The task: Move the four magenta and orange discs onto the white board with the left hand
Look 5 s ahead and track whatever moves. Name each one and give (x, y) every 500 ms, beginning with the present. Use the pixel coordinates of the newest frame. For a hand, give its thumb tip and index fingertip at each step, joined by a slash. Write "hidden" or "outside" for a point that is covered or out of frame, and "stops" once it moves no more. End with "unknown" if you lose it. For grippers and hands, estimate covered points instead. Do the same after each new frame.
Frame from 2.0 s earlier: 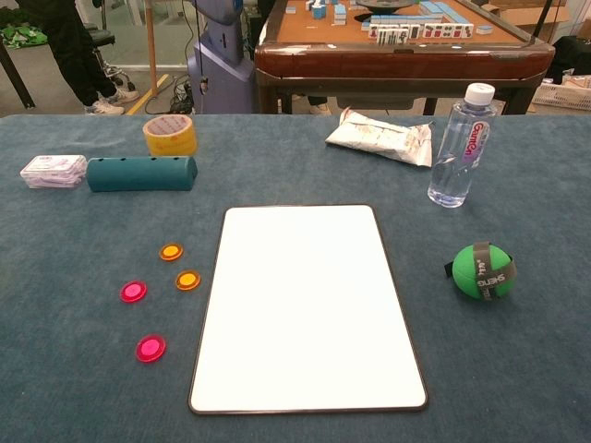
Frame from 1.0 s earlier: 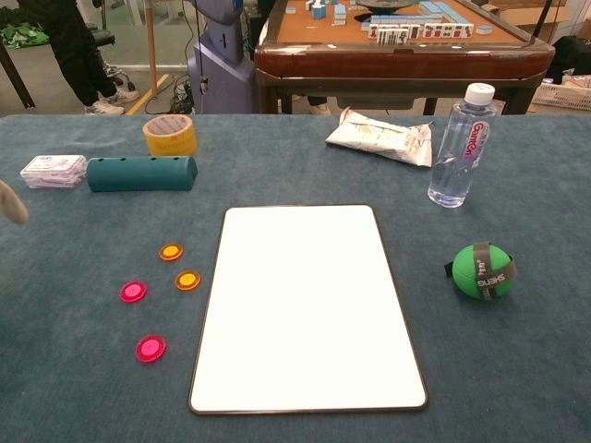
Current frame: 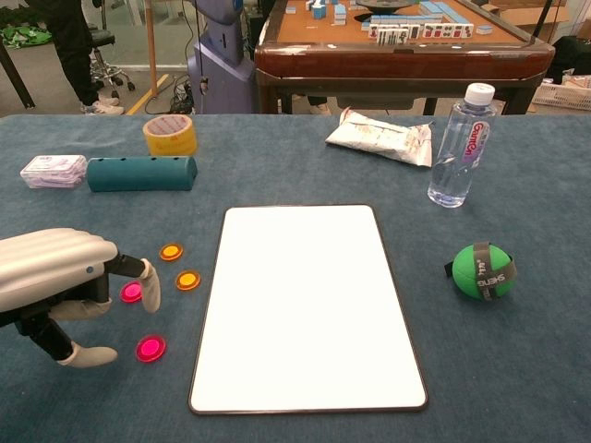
magenta disc: (151, 348) (151, 348) (151, 348) (151, 348) (150, 349) (148, 349) (156, 340) (192, 328) (255, 325) (294, 324) (294, 324)
left robot hand: (115, 354)/(152, 309) (129, 368)/(161, 327) (136, 368)/(165, 330) (139, 365)/(166, 329) (140, 369)/(165, 335) (142, 367)/(163, 336) (151, 356)/(169, 328) (187, 345)/(206, 316) (249, 344)/(271, 313) (239, 344)/(286, 287) (149, 297)/(177, 262)

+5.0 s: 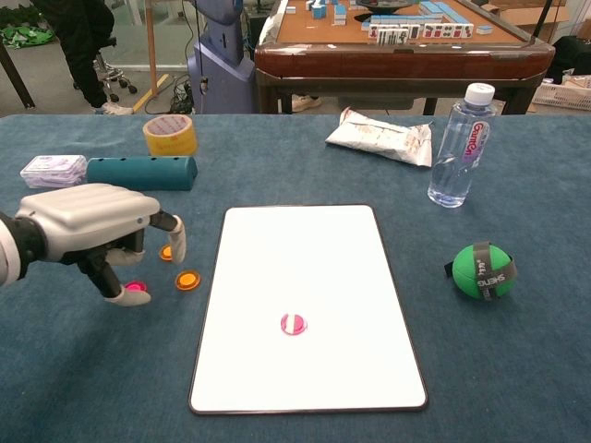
magenta disc: (133, 292) (133, 292) (133, 292) (133, 292) (135, 290) (159, 276) (228, 260) (279, 261) (295, 274) (295, 286) (295, 286)
left robot hand: (149, 297)/(177, 262) (131, 301)/(154, 270) (128, 303)/(148, 274) (128, 304)/(144, 279) (131, 302)/(145, 278) (154, 289)/(169, 265) (224, 273)/(238, 248) (275, 275)/(289, 250) (287, 281)/(305, 253) (261, 279)/(283, 250) (218, 280)/(237, 256)

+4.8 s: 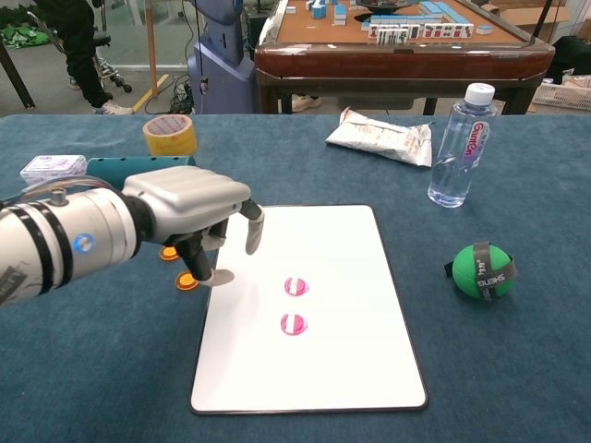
orange disc: (187, 280) (187, 280) (187, 280) (187, 281) (184, 284) (204, 264) (248, 243) (268, 224) (275, 227) (279, 233) (279, 233)
left robot hand: (232, 276)/(250, 253) (197, 285)/(218, 261) (182, 291)/(201, 267) (179, 295)/(197, 271) (182, 296)/(196, 276) (203, 277)/(215, 256) (247, 256)/(259, 235) (268, 238)/(278, 217) (265, 233)/(284, 204) (255, 234)/(278, 201) (203, 239)/(220, 214)

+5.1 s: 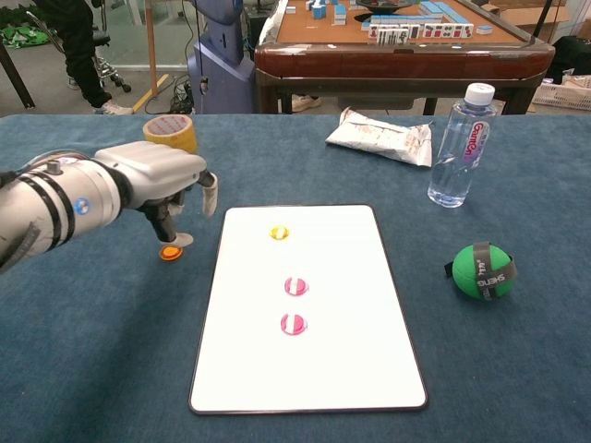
orange disc: (171, 251) (171, 251) (170, 253) (181, 246) (219, 230) (275, 227) (270, 236) (261, 242) (256, 247) (257, 256) (257, 256)
left robot hand: (191, 239)/(208, 215) (172, 258)/(189, 233) (165, 264)/(178, 242) (176, 257)/(186, 237) (213, 242)/(223, 221) (269, 239)/(279, 216) (264, 247)/(274, 225) (255, 253)/(265, 232) (250, 259)/(260, 237) (242, 257)/(256, 234) (213, 243)/(230, 216)

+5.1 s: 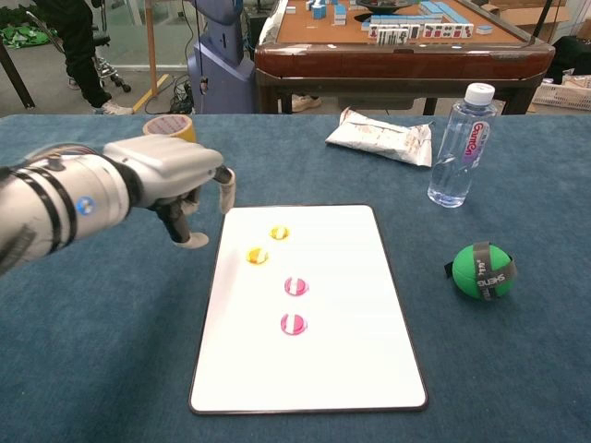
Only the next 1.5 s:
left robot hand: (207, 240)/(224, 212) (77, 197)/(105, 161) outside outside

